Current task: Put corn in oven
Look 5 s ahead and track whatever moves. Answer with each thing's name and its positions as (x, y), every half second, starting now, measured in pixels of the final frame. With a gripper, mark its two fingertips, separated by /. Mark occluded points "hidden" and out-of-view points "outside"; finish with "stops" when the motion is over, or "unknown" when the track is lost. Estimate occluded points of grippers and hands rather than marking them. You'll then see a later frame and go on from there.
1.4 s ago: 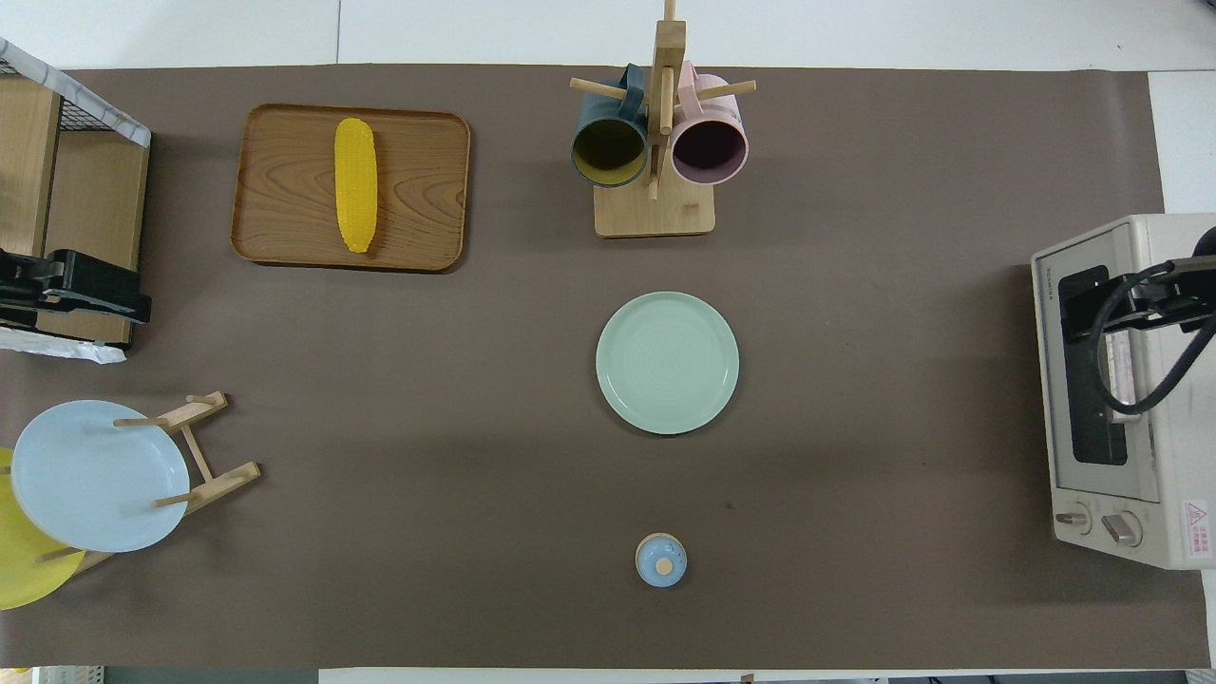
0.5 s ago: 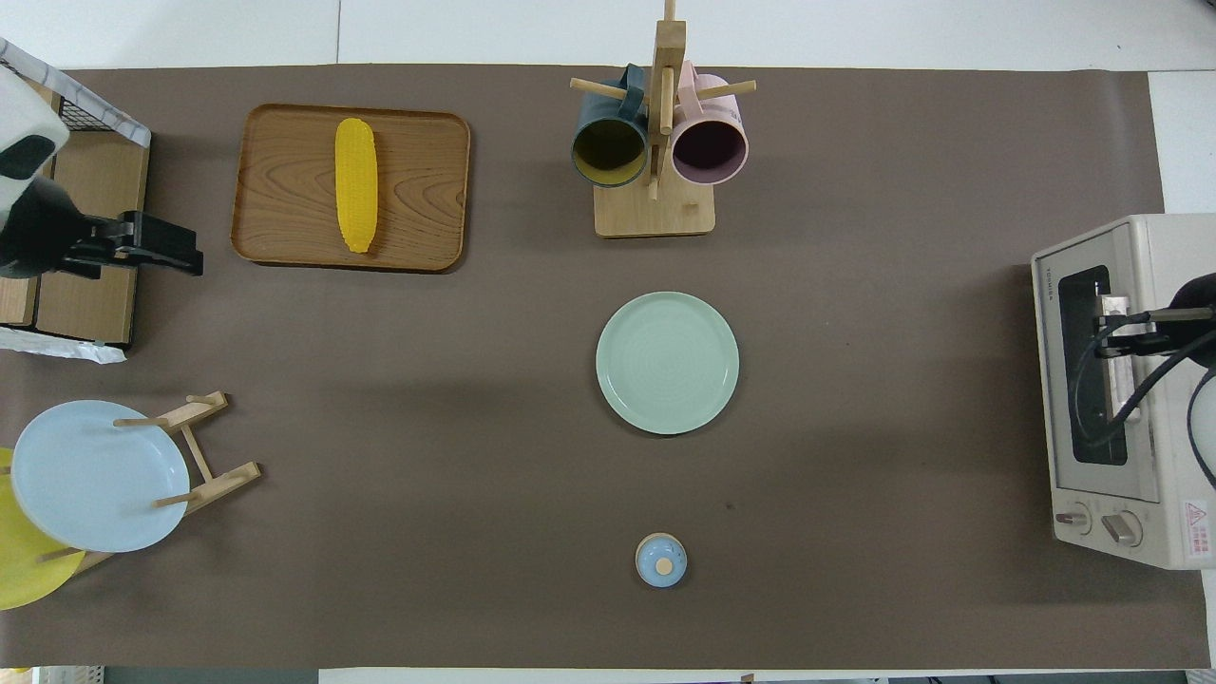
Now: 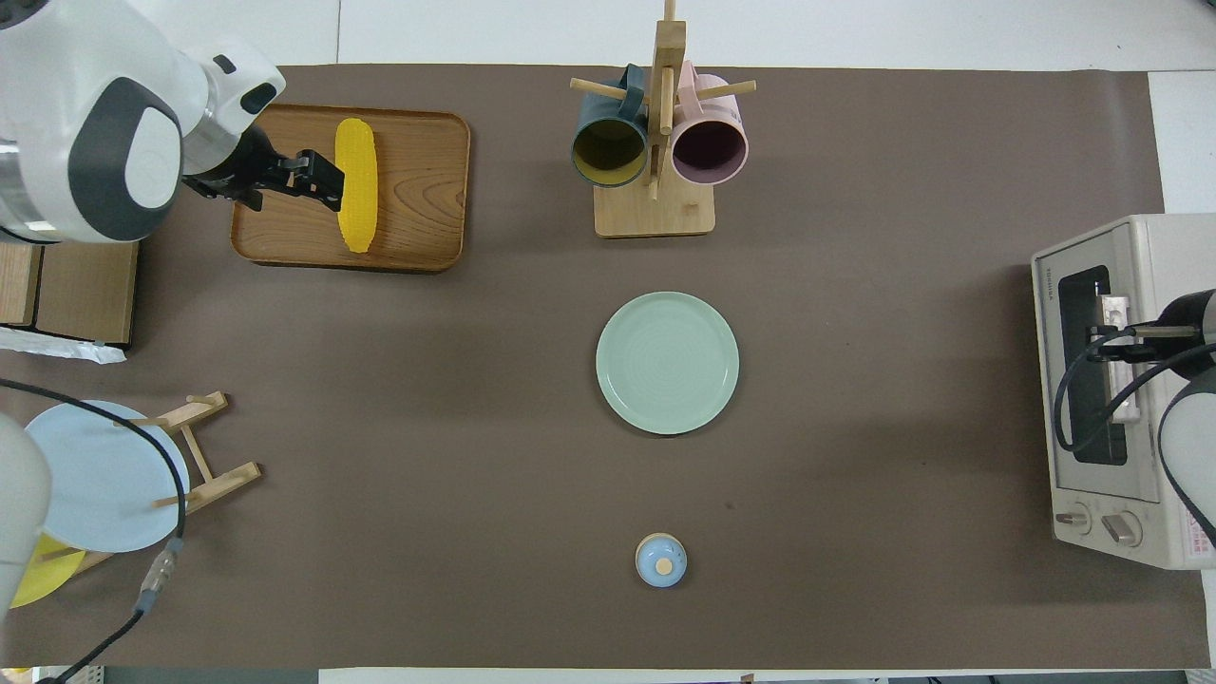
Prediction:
yellow corn cob: (355, 184) (355, 184) (355, 184) (355, 188) (387, 223) (556, 357) (654, 382) (670, 376) (666, 368) stops
toaster oven door: (1096, 361) (1093, 361) (1089, 361) (1066, 364) (1023, 367) (996, 370) stops
robot's left gripper: (332, 198)/(259, 198) (381, 169)/(318, 168) (380, 170)/(333, 166) (377, 170)/(339, 168) (439, 242)/(394, 243) (612, 353)/(569, 355) (678, 356)/(638, 359) (686, 350)/(644, 354) (657, 323)/(589, 334) (506, 271)/(428, 295) (249, 272)/(155, 282)
robot's right gripper: (1098, 351)/(1097, 351) (1115, 347)/(1114, 347) (1128, 350)/(1127, 350) (1073, 351)/(1072, 351) (960, 344)/(960, 344) (918, 345)/(917, 345) (909, 339)/(908, 339) (844, 320)/(844, 320) (847, 305)/(842, 304) (740, 307)/(715, 302) (609, 334)/(586, 330)

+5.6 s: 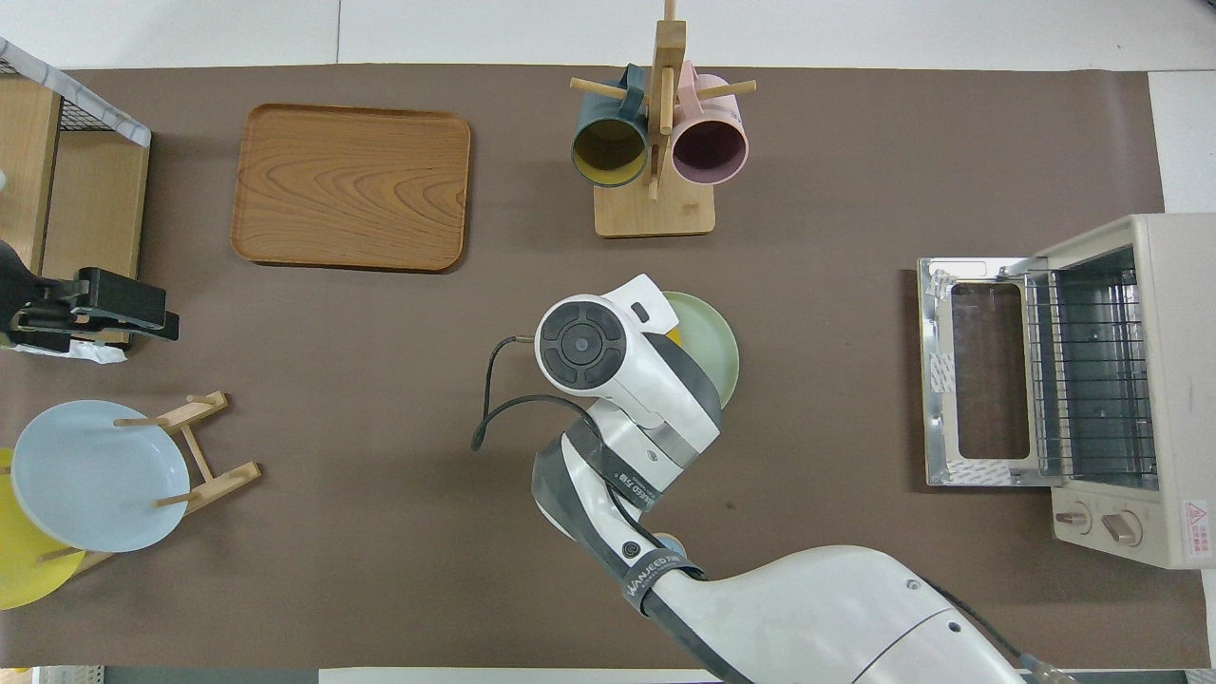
yellow corn cob: (675, 365) (729, 328) (919, 307) (1019, 337) (1080, 366) hidden hidden hidden hidden (1098, 372) (1098, 372)
light green plate: (667, 363) (709, 332) (894, 313) (1000, 339) hidden hidden hidden hidden hidden (1096, 371) (1096, 371)
robot's left gripper: (165, 325)/(62, 338) (178, 289)/(78, 302) (177, 286)/(75, 296) stops
robot's right gripper: (614, 352)/(595, 348) (646, 328)/(644, 328) (822, 276)/(819, 276) (942, 316)/(939, 316) (995, 339)/(992, 339) (998, 353)/(996, 352) (1020, 354)/(1017, 354) (1020, 354)/(1015, 353) (1028, 353)/(1007, 351) (981, 344)/(980, 344) (901, 361)/(900, 360)

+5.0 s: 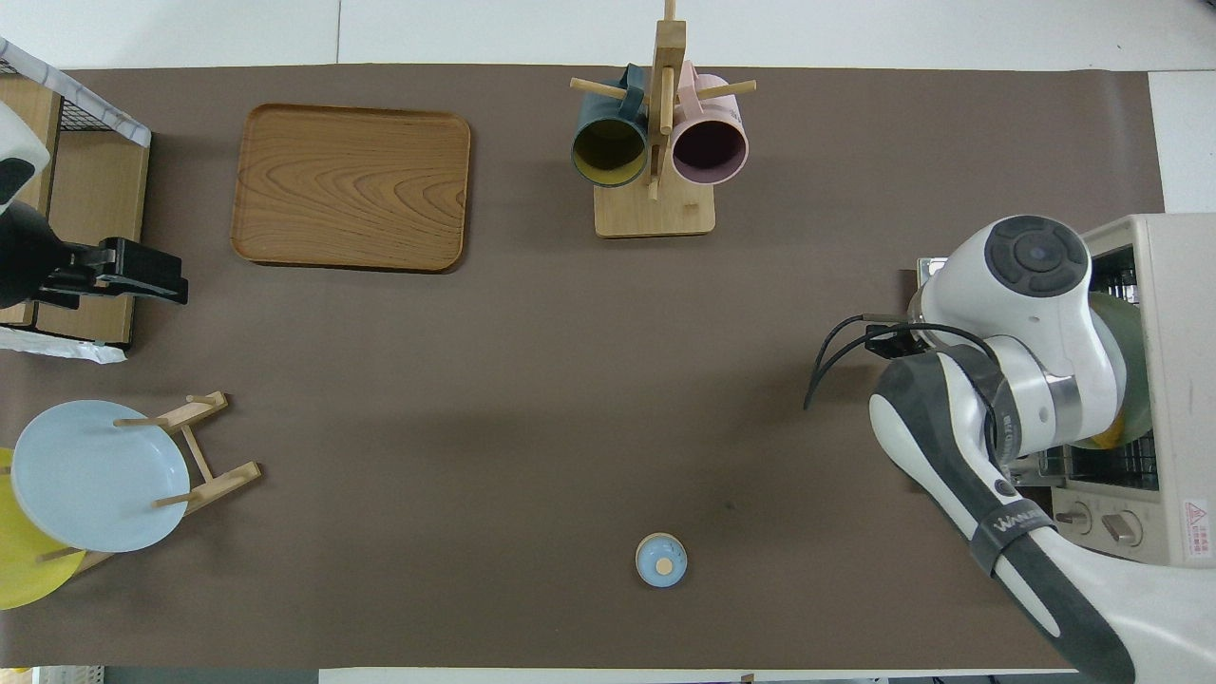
light green plate: (1096, 371) (1096, 371) hidden hidden hidden hidden hidden (1131, 371) stops
toaster oven door: (988, 372) (989, 372) (1011, 369) (1033, 366) (1057, 363) (1096, 361) stops
robot's right gripper: (906, 359)/(905, 359) (898, 362)/(898, 362) (909, 366)/(908, 366) (929, 363)/(928, 363) (1051, 350)/(1050, 350) (1114, 348)/(1113, 348) (1150, 336)/(1149, 336) (1152, 332)/(1112, 331) (1182, 323)/(1077, 319) (1170, 317)/(1065, 315) (1164, 314)/(1059, 314)

